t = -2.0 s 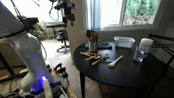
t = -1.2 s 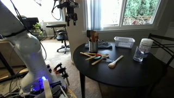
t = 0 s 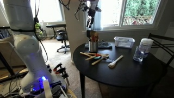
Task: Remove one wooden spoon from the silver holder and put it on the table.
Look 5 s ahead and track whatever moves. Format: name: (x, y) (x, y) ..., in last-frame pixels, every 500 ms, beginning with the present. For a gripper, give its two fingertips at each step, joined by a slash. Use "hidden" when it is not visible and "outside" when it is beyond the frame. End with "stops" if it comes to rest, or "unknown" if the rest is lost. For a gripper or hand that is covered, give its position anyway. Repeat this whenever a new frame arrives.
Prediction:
gripper: (90, 28)/(88, 27) (90, 27)/(89, 26) (90, 27)/(89, 27) (93, 30)/(91, 30) (95, 32)/(94, 31) (97, 31)/(95, 30) (95, 30)/(94, 29) (95, 30)/(94, 29) (97, 34)/(95, 33) (98, 31)/(97, 29) (97, 31)/(95, 29)

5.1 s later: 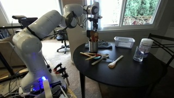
flat wooden spoon: (93, 39) (93, 39) (93, 39) (93, 39) (94, 39) (94, 38) (94, 36) (93, 34) (91, 29) (90, 26) (91, 26)
black spatula: (91, 39) (91, 39) (91, 39) (91, 39) (91, 39) (91, 39) (92, 39) (92, 39) (91, 38) (94, 38) (96, 39)
gripper: (96, 31)/(94, 30) (95, 33)/(93, 31) (94, 33)/(92, 32) (93, 33)/(92, 32) (93, 33)/(92, 33) (93, 31)/(92, 31) (93, 29)/(92, 29) (92, 26)/(91, 26) (88, 22)/(88, 22) (88, 19)/(87, 19) (88, 18)/(87, 18)

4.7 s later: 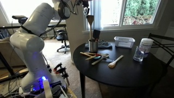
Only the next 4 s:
flat wooden spoon: (91, 26) (91, 26) (92, 29) (95, 35) (96, 40) (97, 43) (98, 45) (99, 50) (100, 52)
gripper: (88, 18)/(87, 18) (88, 18)/(87, 18) (89, 20)/(89, 21) (94, 27)/(93, 27) (96, 33)/(96, 33) (98, 35)/(98, 35) (100, 36)/(100, 36) (101, 36)/(100, 35) (102, 36)/(100, 34)

